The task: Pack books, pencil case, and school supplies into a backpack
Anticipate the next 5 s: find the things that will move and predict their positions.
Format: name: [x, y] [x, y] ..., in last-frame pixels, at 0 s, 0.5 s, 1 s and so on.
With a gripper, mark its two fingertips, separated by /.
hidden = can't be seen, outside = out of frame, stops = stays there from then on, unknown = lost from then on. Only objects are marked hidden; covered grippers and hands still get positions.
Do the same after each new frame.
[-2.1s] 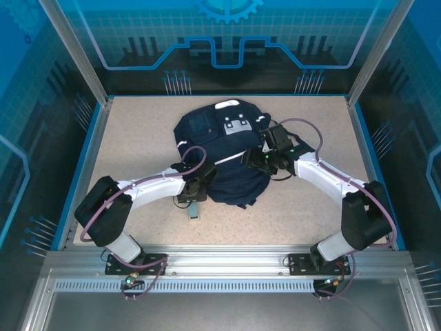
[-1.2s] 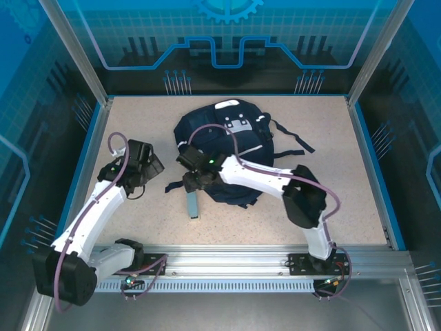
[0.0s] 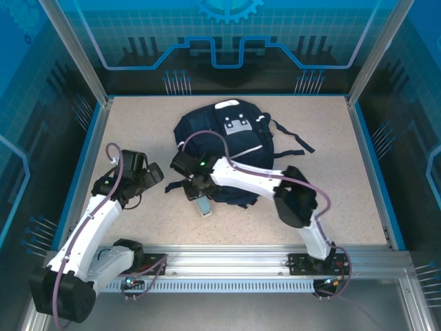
navy blue backpack: [225, 150] [225, 150] [225, 150] [225, 150] [225, 150] [224, 149] [222, 147] [222, 146] [223, 144] [224, 143] [225, 141]
light blue pencil case: [199, 199] [245, 159] [275, 161] [280, 164] [276, 165] [271, 165] [263, 168] [253, 168] [246, 158] [241, 151] [240, 148]
left gripper: [150, 170]/[156, 182] [190, 174]/[191, 188] [237, 170]/[232, 182] [245, 170]/[237, 180] [240, 165]/[234, 173] [234, 163]/[231, 168] [229, 163]/[227, 165] [226, 159]/[224, 162] [225, 157]/[223, 160] [224, 155]/[222, 159] [223, 153]/[221, 157]
right gripper: [192, 197]/[204, 192] [238, 160]/[252, 158] [268, 159]/[281, 161] [274, 161]/[287, 164] [270, 161]/[282, 164] [265, 161]/[277, 164] [259, 162]/[270, 167] [251, 160]/[261, 167] [246, 149]/[256, 160] [243, 142]/[252, 154] [243, 140]/[252, 152]

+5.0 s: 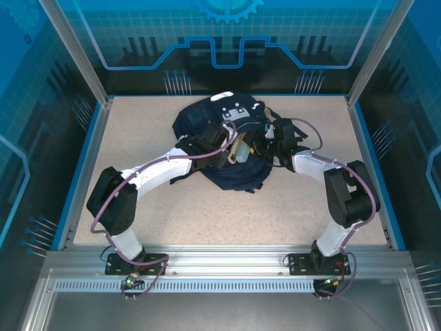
navy blue backpack: [225, 141] [225, 141] [225, 141] [222, 141] [219, 141] [217, 141] [216, 141] [216, 141] stops
light blue pencil case: [240, 148] [240, 148] [240, 151] [229, 148] [230, 148] [230, 147] [231, 143] [232, 139] [232, 136] hidden hidden
left gripper: [223, 153]/[221, 157] [221, 151]/[219, 154] [221, 151]/[219, 154] [220, 153]/[218, 157] [220, 154]/[218, 157] [221, 154]/[219, 157] [221, 154]/[219, 157] [221, 154]/[219, 157] [221, 154]/[219, 157] [224, 155]/[220, 162] [208, 154]/[208, 167]
right gripper: [243, 140]/[252, 152] [241, 141]/[252, 156] [242, 150]/[252, 162] [232, 143]/[240, 152] [237, 155]/[245, 163] [241, 160]/[249, 166] [246, 153]/[252, 158] [250, 146]/[255, 149] [244, 147]/[247, 150] [243, 140]/[245, 143] [240, 163]/[243, 154]

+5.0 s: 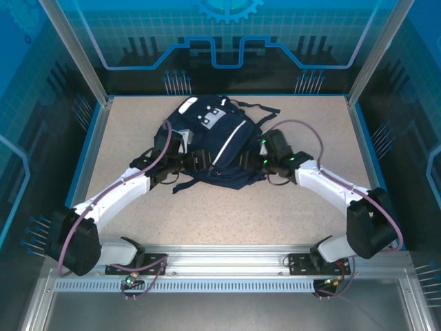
left gripper: [208, 154]/[208, 167] [189, 155]/[192, 166] [170, 155]/[175, 165] [179, 155]/[178, 168] [187, 156]/[181, 171] [193, 155]/[184, 172] [196, 154]/[186, 171] [199, 153]/[189, 169] [198, 156]/[193, 163] [194, 158]/[189, 164] [192, 158]/[181, 173]
right gripper: [240, 163]/[243, 154] [217, 173]/[223, 169] [194, 182]/[203, 184] [200, 179]/[208, 180] [205, 177]/[214, 177] [209, 175]/[217, 175] [210, 176]/[216, 175] [212, 177]/[216, 176] [225, 176]/[230, 175] [243, 172]/[249, 168] [223, 179]/[221, 171]

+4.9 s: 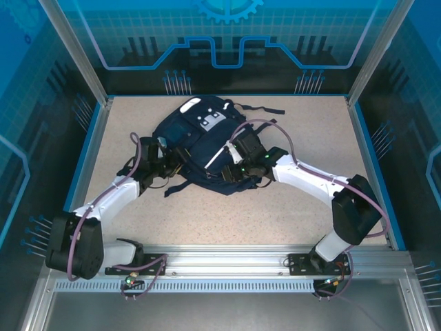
left gripper: [189, 156]/[179, 170] [197, 161]/[186, 176] [196, 154]/[186, 170] [198, 157]/[189, 170] [197, 159]/[193, 164] [196, 156]/[192, 162] [195, 154]/[192, 160] [196, 154]/[192, 159] [196, 155]/[193, 161] stops
right gripper: [225, 179]/[223, 172] [220, 179]/[218, 171] [218, 179]/[216, 171] [219, 179]/[217, 171] [215, 181]/[212, 174] [212, 181]/[209, 172] [209, 180]/[207, 171] [210, 179]/[209, 173] [210, 182]/[209, 175] [210, 185]/[208, 178] [209, 187]/[208, 180]

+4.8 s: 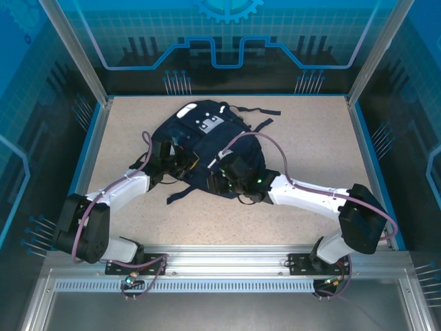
right gripper: [209, 187]/[208, 180] [208, 186]/[207, 180] [206, 186]/[206, 181] [204, 185]/[204, 181] [204, 184]/[205, 181] [215, 185]/[216, 182] [233, 185]/[232, 181] [228, 183]/[226, 176] [220, 184]/[217, 177] [221, 184]/[219, 179] [234, 180]/[232, 176]

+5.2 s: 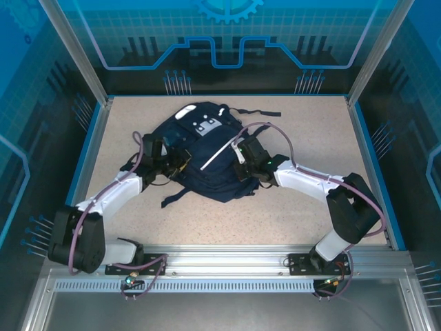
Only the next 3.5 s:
navy blue backpack: [204, 150] [201, 154] [198, 158] [195, 162] [192, 159] [192, 159] [192, 159] [196, 156]
left gripper: [189, 158]/[185, 165] [185, 166]/[180, 172] [180, 174]/[176, 180] [175, 183]/[172, 188] [173, 179]/[170, 184] [157, 146]/[165, 158] [122, 178]/[151, 166] [134, 164]/[164, 160]
right gripper: [240, 178]/[238, 174] [240, 179]/[238, 174] [240, 179]/[237, 175] [239, 180]/[237, 176] [231, 159]/[229, 155] [267, 150]/[265, 137] [291, 161]/[330, 162] [285, 157]/[321, 155]

